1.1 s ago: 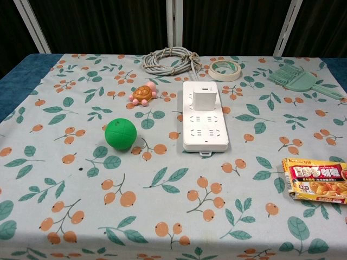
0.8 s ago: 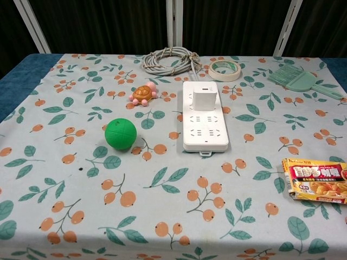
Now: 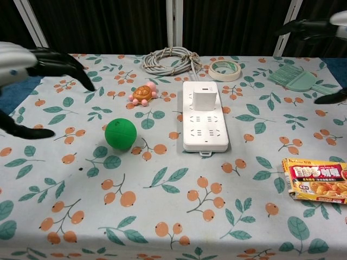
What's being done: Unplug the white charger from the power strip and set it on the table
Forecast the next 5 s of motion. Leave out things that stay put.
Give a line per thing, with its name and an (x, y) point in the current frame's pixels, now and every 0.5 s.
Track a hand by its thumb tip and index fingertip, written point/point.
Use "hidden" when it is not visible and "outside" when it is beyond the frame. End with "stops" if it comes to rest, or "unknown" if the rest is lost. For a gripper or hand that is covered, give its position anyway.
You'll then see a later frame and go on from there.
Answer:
white charger: (204, 98) (204, 98) (204, 98) (204, 98) (205, 98) (205, 97) (207, 97) (212, 96) (216, 95) (218, 95) (222, 92)
coiled grey cable: (171, 61) (171, 61) (171, 61) (171, 61) (171, 61) (171, 61) (171, 61) (173, 62) (177, 62) stops
left robot hand: (54, 134)/(93, 90) (151, 166)/(200, 129) (178, 165)/(219, 134) (186, 169)/(224, 138) (185, 168)/(223, 138) (185, 166)/(222, 136) (185, 164)/(220, 133) (185, 162)/(219, 131) (184, 160)/(217, 128) (182, 159)/(216, 127) (181, 158)/(214, 126)
right robot hand: (315, 102)/(275, 34) (234, 104)/(196, 56) (219, 109)/(185, 68) (213, 111)/(183, 83) (208, 110)/(187, 97) (206, 108)/(193, 98) (207, 106)/(196, 97) (212, 105)/(200, 94) (215, 104)/(204, 93) (217, 102)/(206, 92) (222, 99)/(210, 88)

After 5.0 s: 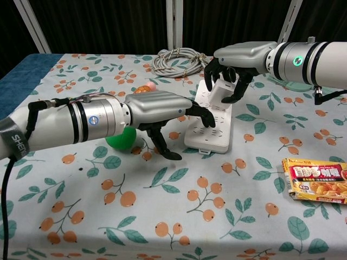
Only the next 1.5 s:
white charger: (222, 94) (220, 73) (253, 97) (267, 113)
left robot hand: (181, 158)/(214, 127) (181, 150)/(216, 117) (124, 104)/(151, 62) (34, 85)/(50, 40)
right robot hand: (222, 101)/(210, 90) (219, 80)/(207, 68) (253, 102)/(243, 90) (288, 111)/(263, 77)

